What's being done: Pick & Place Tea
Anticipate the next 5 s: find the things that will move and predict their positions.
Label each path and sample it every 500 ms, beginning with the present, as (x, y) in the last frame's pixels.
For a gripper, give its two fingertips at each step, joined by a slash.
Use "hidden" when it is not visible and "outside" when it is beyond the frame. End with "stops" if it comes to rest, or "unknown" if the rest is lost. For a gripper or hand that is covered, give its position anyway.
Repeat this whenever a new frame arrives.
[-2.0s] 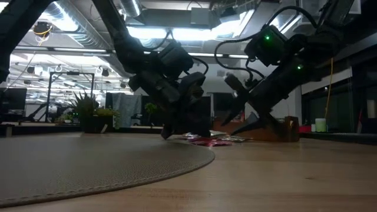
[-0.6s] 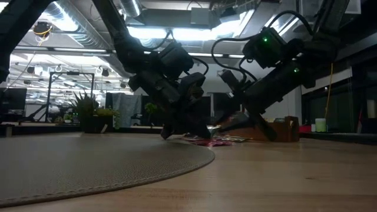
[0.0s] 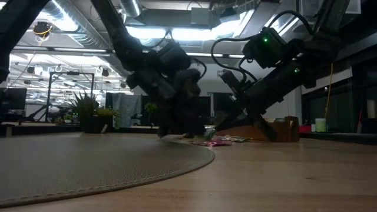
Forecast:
yellow-green tea packet: (199, 132) (198, 124) (189, 96) (182, 77) (180, 73) (180, 73) (180, 75) (177, 79) (179, 78) (185, 74) (194, 67)
robot's left gripper: (203, 132)/(205, 129) (190, 96)/(193, 87) (166, 87)/(168, 77) (163, 83)/(164, 72) (168, 78)/(169, 68) (177, 76)/(177, 69) (177, 73)/(177, 73) (165, 84)/(165, 84) (174, 73)/(174, 73) stops
robot's right gripper: (215, 129)/(216, 129) (215, 116)/(215, 116) (206, 92)/(206, 92) (199, 75)/(199, 75) (198, 73)/(198, 73) (198, 73)/(198, 73) (199, 74)/(199, 75) (200, 76)/(202, 86) (190, 62)/(192, 75) (189, 64)/(190, 69) (189, 60)/(189, 60)

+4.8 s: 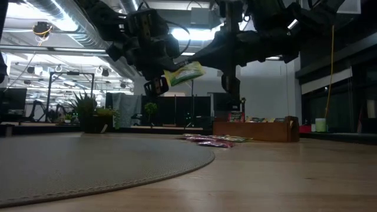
yellow-green tea packet: (184, 74) (207, 57) (231, 73) (255, 89) (279, 105) (274, 117) (270, 123) (269, 124) (269, 125) (269, 125) hidden
wooden tea box: (256, 130) (256, 130) (256, 130) (256, 130) (256, 130) (253, 130) (251, 130) (250, 130) (250, 130) (250, 130) (246, 130)
robot's left gripper: (175, 70)/(175, 70) (173, 72)/(173, 61) (179, 84)/(179, 73) (181, 88)/(182, 78) (182, 90)/(183, 81) (182, 90)/(183, 80) (182, 91)/(183, 82) (182, 91)/(183, 82) (192, 89)/(195, 80) (205, 110)/(209, 102) (199, 115)/(204, 108)
robot's right gripper: (188, 61)/(188, 62) (202, 57)/(202, 58) (253, 68)/(254, 68) (282, 83)/(283, 83) (280, 92)/(280, 92) (273, 104)/(274, 104) (276, 112)/(279, 112) (273, 106)/(281, 106) (239, 86)/(246, 91) (236, 112)/(237, 112) (232, 143)/(232, 143)

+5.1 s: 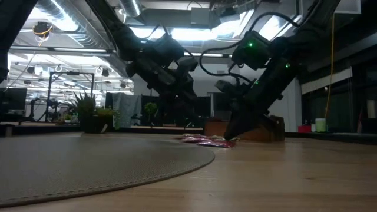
yellow-green tea packet: hidden hidden (261, 125) (261, 125) (261, 125) (262, 125) (262, 125) (262, 125) (262, 125) (268, 125) (272, 125)
wooden tea box: (244, 130) (244, 130) (244, 130) (244, 130) (245, 130) (246, 130) (246, 130) (246, 130) (246, 130) (252, 130) (258, 130)
robot's left gripper: (198, 117)/(203, 110) (196, 118)/(200, 111) (194, 119)/(199, 111) (192, 105)/(196, 97) (186, 99)/(190, 92) (182, 102)/(186, 95) stops
robot's right gripper: (227, 142)/(227, 142) (223, 127)/(224, 127) (235, 108)/(235, 108) (215, 103)/(216, 103) (212, 118)/(212, 118) (219, 120)/(219, 120) (223, 109)/(223, 109) (215, 107)/(215, 107) (214, 118)/(214, 118) (221, 122)/(221, 122) (225, 120)/(225, 120)

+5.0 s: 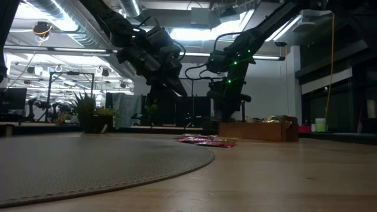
yellow-green tea packet: (216, 138) (216, 138) (216, 138) (216, 138) (216, 138) (216, 138) (216, 138) (216, 138) (212, 138) (206, 138) (200, 137)
red tea packet: (194, 140) (194, 140) (194, 140) (194, 140) (194, 140) (194, 140) (194, 140) (194, 140) (192, 140) (189, 140) (186, 140)
robot's left gripper: (182, 102)/(186, 95) (183, 102)/(186, 95) (183, 102)/(186, 95) (183, 102)/(186, 95) (183, 102)/(186, 96) (183, 102)/(186, 95) (183, 102)/(186, 95) (188, 101)/(192, 94) (193, 108)/(198, 102) (195, 124)/(200, 118) (184, 139)/(192, 130)
robot's right gripper: (225, 120)/(225, 120) (227, 117)/(227, 117) (226, 121)/(226, 121) (233, 122)/(233, 122) (236, 113)/(236, 113) (247, 116)/(248, 116) (235, 100)/(235, 100) (236, 100)/(236, 100) (229, 116)/(230, 116) (231, 147)/(231, 147) (224, 147)/(224, 147)

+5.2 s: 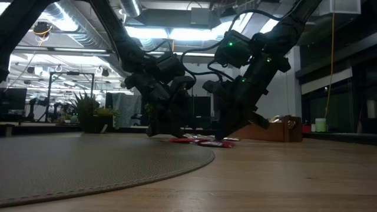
yellow-green tea packet: (198, 137) (190, 132) (183, 127) (166, 111) (152, 90) (165, 81) (168, 80) (195, 83) (240, 87) (257, 93) (254, 96)
red tea packet: (185, 140) (175, 141) (164, 141) (160, 141) stops
robot's left gripper: (186, 143)/(194, 132) (192, 136)/(195, 133) (178, 129)/(178, 129) (152, 99)/(152, 98) (142, 81)/(142, 81) (156, 72)/(156, 72) (156, 71)/(156, 71) (154, 75)/(153, 68) (169, 70)/(168, 60) (175, 72)/(176, 64) (178, 72)/(179, 64)
robot's right gripper: (222, 147)/(223, 147) (219, 145)/(220, 146) (202, 126)/(204, 128) (169, 74)/(171, 81) (161, 57)/(163, 64) (165, 64)/(167, 71) (166, 66)/(166, 67) (191, 67)/(191, 68) (243, 77)/(243, 77) (266, 97)/(266, 97) (264, 99)/(264, 99)

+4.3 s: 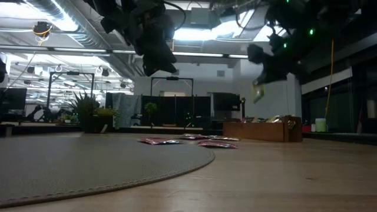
yellow-green tea packet: (258, 91) (255, 94) (252, 98) (250, 97) (250, 95) (249, 106) (267, 101) (272, 111) (274, 120) stops
robot's left gripper: (175, 71)/(175, 62) (178, 72)/(179, 64) (178, 73)/(179, 66) (182, 70)/(183, 63) (179, 83)/(180, 77) (180, 96)/(181, 89) stops
robot's right gripper: (259, 85)/(259, 85) (266, 100)/(267, 100) (256, 95)/(256, 95) (254, 93)/(254, 93) (254, 88)/(254, 88) (251, 99)/(251, 99) (269, 91)/(269, 91) (278, 102)/(278, 102) (274, 112)/(274, 112) (270, 113)/(276, 114) (264, 100)/(271, 101)

